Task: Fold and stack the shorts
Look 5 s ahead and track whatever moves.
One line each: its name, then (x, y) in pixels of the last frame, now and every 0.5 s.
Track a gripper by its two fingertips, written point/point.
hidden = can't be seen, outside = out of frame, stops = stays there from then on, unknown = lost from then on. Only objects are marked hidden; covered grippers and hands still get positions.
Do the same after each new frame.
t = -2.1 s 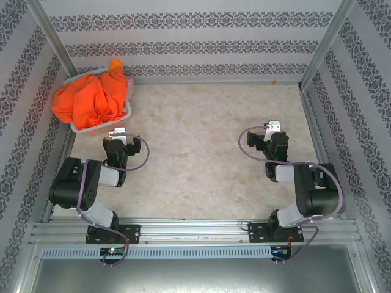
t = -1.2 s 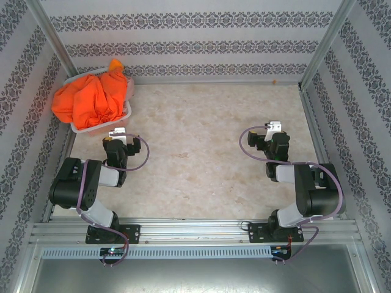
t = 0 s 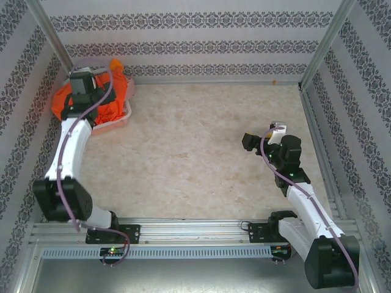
red-orange shorts: (92, 99) (92, 99) (92, 98) (101, 84) (110, 68) (177, 78) (231, 128) (239, 162) (238, 160) (231, 155) (219, 148)
robot's left gripper: (84, 95)/(106, 88) (78, 104)/(92, 98) (91, 98)/(91, 98) (77, 67)/(77, 67) (74, 25)/(74, 25) (172, 28)/(172, 28) (178, 93)/(192, 94) (195, 145)/(207, 154) (209, 175)/(220, 185) (190, 149)/(203, 153) (162, 130)/(176, 130)
robot's right gripper: (246, 133)/(264, 134) (243, 134)/(260, 136) (242, 135)/(259, 137) (242, 135)/(259, 137) (242, 135)/(259, 137) (246, 131)/(263, 132) (249, 133)/(268, 134) (246, 140)/(263, 147) (249, 139)/(265, 148) (249, 139)/(264, 148) (249, 140)/(263, 151)

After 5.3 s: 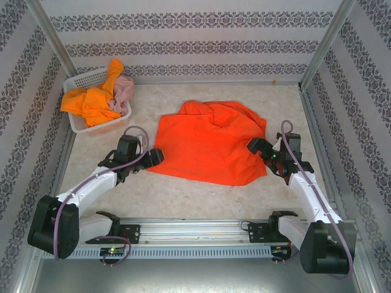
red-orange shorts: (211, 143) (211, 143) (211, 143) (212, 143) (212, 143) (212, 134) (202, 105) (186, 89) (179, 94) (189, 120) (209, 125)
robot's left gripper: (149, 159)/(162, 155) (146, 173)/(155, 168) (151, 166)/(152, 166) (154, 160)/(154, 160) (155, 161)/(155, 161) (155, 156)/(155, 156) (128, 69)/(129, 69) (87, 2)/(87, 2) outside (143, 37)/(143, 37) (160, 52)/(160, 52)
robot's right gripper: (250, 145)/(264, 157) (251, 146)/(265, 159) (259, 152)/(271, 165) (262, 167)/(269, 176) (263, 171)/(266, 177) (263, 162)/(263, 162) (273, 99)/(273, 99) (274, 67)/(274, 67) (289, 74)/(290, 74) (271, 96)/(271, 96) (264, 96)/(265, 97)

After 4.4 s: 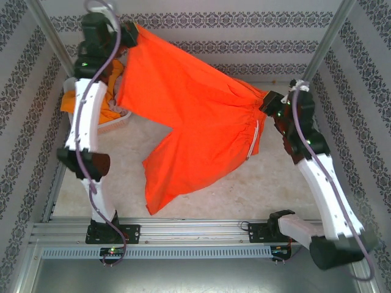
red-orange shorts: (185, 119) (209, 125) (207, 126) (206, 127) (205, 127) (205, 127) (205, 127) (205, 127) (205, 127) (207, 127) (212, 130)
robot's left gripper: (132, 26)/(132, 25) (160, 54)/(160, 54) (153, 50)/(169, 46) (149, 92)/(166, 87) (147, 159)/(157, 153) (157, 175)/(164, 171) (159, 175)/(162, 172) (160, 172)/(160, 172) (159, 167)/(159, 167) (152, 144)/(152, 143) (142, 118)/(148, 115)
robot's right gripper: (270, 94)/(271, 94) (266, 99)/(266, 99) (268, 82)/(274, 94) (264, 95)/(271, 112) (259, 125)/(267, 140) (260, 125)/(267, 138) (261, 127)/(269, 140) (260, 131)/(266, 141) (260, 133)/(262, 136) (262, 127)/(262, 127) (261, 90)/(261, 90)

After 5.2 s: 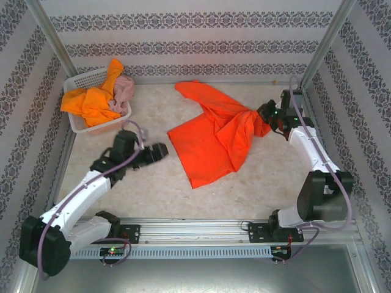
red-orange shorts: (215, 133) (215, 134) (216, 134) (214, 128) (205, 96) (197, 64) (192, 58) (197, 130) (198, 142) (188, 129) (188, 125)
robot's left gripper: (156, 154)/(167, 149) (179, 180)/(190, 176) (189, 183)/(198, 180) (198, 177)/(198, 177) (170, 131)/(170, 130) (142, 36)/(142, 36) (112, 31)/(112, 30) (134, 146)/(135, 146) (129, 157)/(130, 157) (130, 109)/(130, 109) (144, 77)/(144, 77)
robot's right gripper: (259, 110)/(259, 110) (258, 125)/(258, 125) (262, 128)/(262, 128) (262, 129)/(262, 129) (264, 122)/(264, 122) (258, 48)/(258, 48) (277, 30)/(277, 30) (257, 137)/(257, 137) (246, 168)/(246, 168) (252, 137)/(252, 137) (257, 130)/(257, 130)

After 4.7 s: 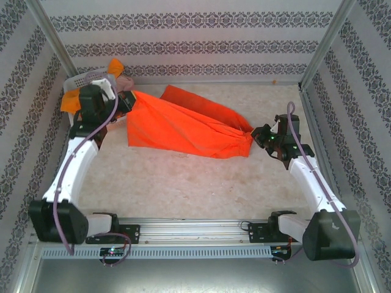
red-orange shorts: (186, 126) (189, 124) (193, 122) (197, 120) (197, 120) (200, 121) (193, 129) (192, 130) (197, 132) (195, 138) (195, 139)
robot's left gripper: (133, 94)/(133, 94) (150, 71)/(150, 71) (161, 65)/(162, 65) (157, 69)/(169, 62) (167, 95)/(180, 88) (163, 124)/(176, 117) (158, 143)/(171, 136) (160, 117)/(174, 111) (153, 142)/(167, 134) (148, 151)/(163, 144) (147, 145)/(162, 140)
robot's right gripper: (253, 133)/(253, 134) (259, 129)/(259, 129) (261, 125)/(261, 125) (268, 108)/(271, 125) (235, 100)/(241, 117) (238, 105)/(243, 122) (233, 99)/(240, 115) (228, 103)/(237, 117) (236, 128)/(246, 142) (235, 133)/(247, 146) (223, 110)/(236, 119)

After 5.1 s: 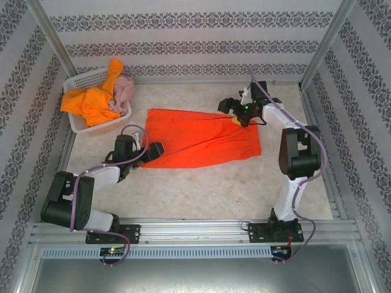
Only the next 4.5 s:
red-orange shorts: (195, 139) (195, 139) (195, 139) (195, 139) (195, 139) (191, 140) (188, 141) stops
robot's left gripper: (147, 153)/(162, 147) (147, 154)/(161, 148) (146, 135)/(160, 130) (220, 114)/(223, 114) (248, 131)/(248, 131) (232, 149)/(232, 149) stops
robot's right gripper: (219, 110)/(232, 120) (215, 108)/(227, 119) (220, 103)/(232, 114) (256, 114)/(274, 122) (258, 125)/(273, 134) (254, 130)/(264, 138) (243, 137)/(252, 144) (241, 142)/(249, 147) (239, 143)/(247, 147) (241, 146)/(245, 147)

